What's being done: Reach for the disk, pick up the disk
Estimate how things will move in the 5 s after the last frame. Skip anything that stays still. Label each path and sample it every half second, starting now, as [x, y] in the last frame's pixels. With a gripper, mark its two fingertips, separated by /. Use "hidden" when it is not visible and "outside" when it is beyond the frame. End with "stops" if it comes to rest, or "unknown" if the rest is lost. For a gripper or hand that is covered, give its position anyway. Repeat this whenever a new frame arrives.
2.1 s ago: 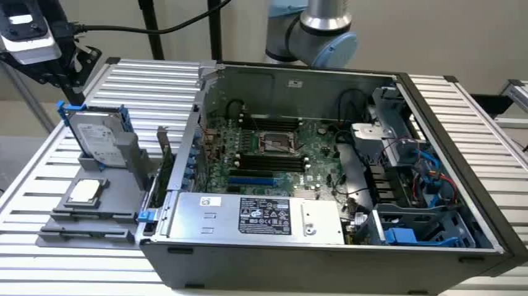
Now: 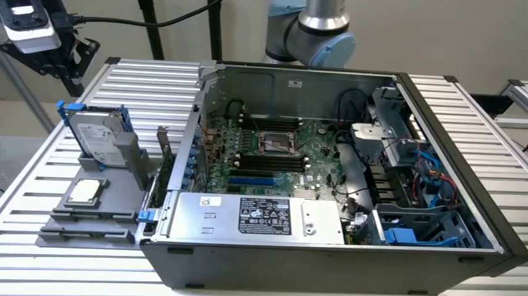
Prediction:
gripper: [79, 94]/[79, 94] [73, 89]/[72, 89] [69, 89]/[68, 89] stops

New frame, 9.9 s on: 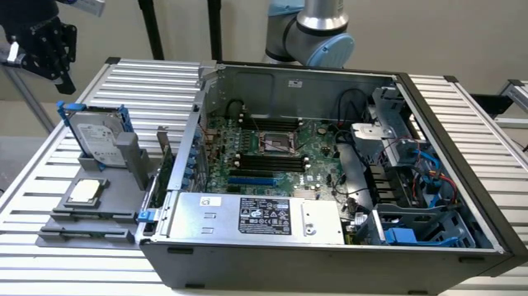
gripper: [69, 91]/[69, 92] [69, 93]/[69, 93] [68, 95]/[68, 95] [72, 92]/[66, 99] [75, 88]/[64, 102] [77, 89]/[64, 105] [79, 93]/[67, 109] [82, 97]/[70, 113] [84, 99]/[73, 115] [86, 101]/[75, 117] [86, 103]/[75, 120]

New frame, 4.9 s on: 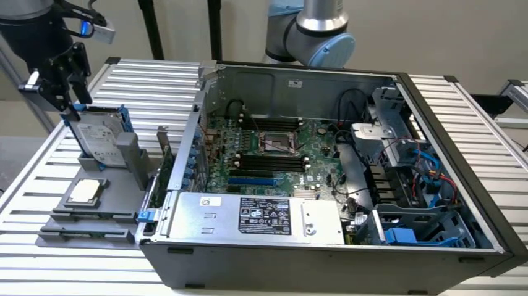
gripper: [86, 103]/[75, 119] [86, 105]/[75, 121] [87, 107]/[76, 123] [88, 108]/[78, 125] [89, 109]/[79, 126] [89, 109]/[79, 126] stops

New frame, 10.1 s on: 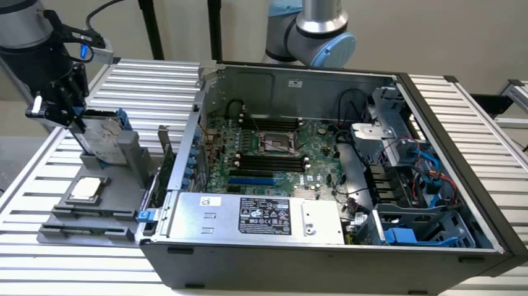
hard disk in blue caddy: [101, 136] [101, 135] [101, 133] [100, 128] [99, 121] [97, 112] [97, 101] [98, 91] [99, 82] [101, 73] [103, 65]
gripper: [85, 122]/[80, 131] [86, 121]/[81, 130] [85, 118]/[80, 127] [82, 112]/[77, 121] [78, 103]/[72, 112] [73, 92]/[67, 101] [71, 81]/[65, 90] [70, 70]/[64, 79] [69, 58]/[63, 67] [70, 47]/[63, 57] [73, 37]/[66, 47]

